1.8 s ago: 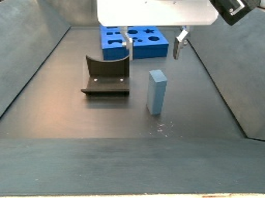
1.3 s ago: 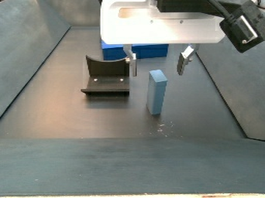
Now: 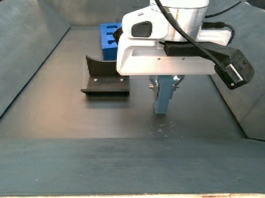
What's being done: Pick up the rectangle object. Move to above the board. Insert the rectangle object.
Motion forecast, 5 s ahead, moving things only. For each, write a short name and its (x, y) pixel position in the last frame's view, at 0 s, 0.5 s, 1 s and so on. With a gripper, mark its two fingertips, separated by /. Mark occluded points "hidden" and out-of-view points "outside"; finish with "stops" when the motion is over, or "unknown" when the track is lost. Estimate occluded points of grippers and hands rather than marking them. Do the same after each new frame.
light blue rectangular block: (163, 92) (165, 88) (167, 85) (174, 73) (184, 54) (194, 36) (202, 21) (203, 9) (186, 4) (169, 4) (160, 4)
robot gripper: (156, 99)/(171, 98) (157, 96)/(172, 96) (158, 94)/(174, 94) (163, 82)/(182, 82) (171, 64)/(194, 65) (179, 46)/(206, 47) outside outside outside outside outside

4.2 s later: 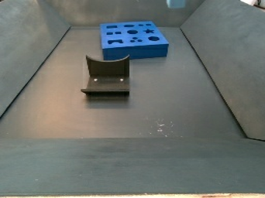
light blue rectangular block: (176, 4) (165, 4) (157, 4) (152, 4) (148, 4) (147, 4) (135, 3) (128, 3) (123, 3) (125, 4) (124, 5)

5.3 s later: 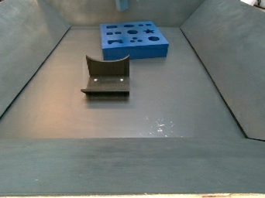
light blue rectangular block: (122, 5) (116, 5) (110, 5) (107, 5) (108, 6) (109, 6) (115, 6) stops
robot gripper: outside outside (109, 0)/(111, 1) (106, 1)/(108, 3) (107, 3)/(109, 5) (109, 4)/(110, 7) (115, 4)/(115, 6) (115, 1)/(115, 4) (112, 1)/(112, 4) outside outside

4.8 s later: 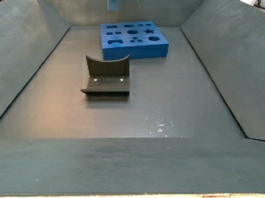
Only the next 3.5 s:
light blue rectangular block: (113, 5) (113, 6) (111, 11) (111, 14) (113, 15) (115, 16) (117, 17) (118, 17)
robot gripper: outside (113, 5)/(113, 7) (111, 11)/(111, 13) (111, 16)/(110, 19) (113, 18)/(112, 21) (115, 20)/(114, 23) (117, 21)/(115, 24) (118, 21)/(116, 24)

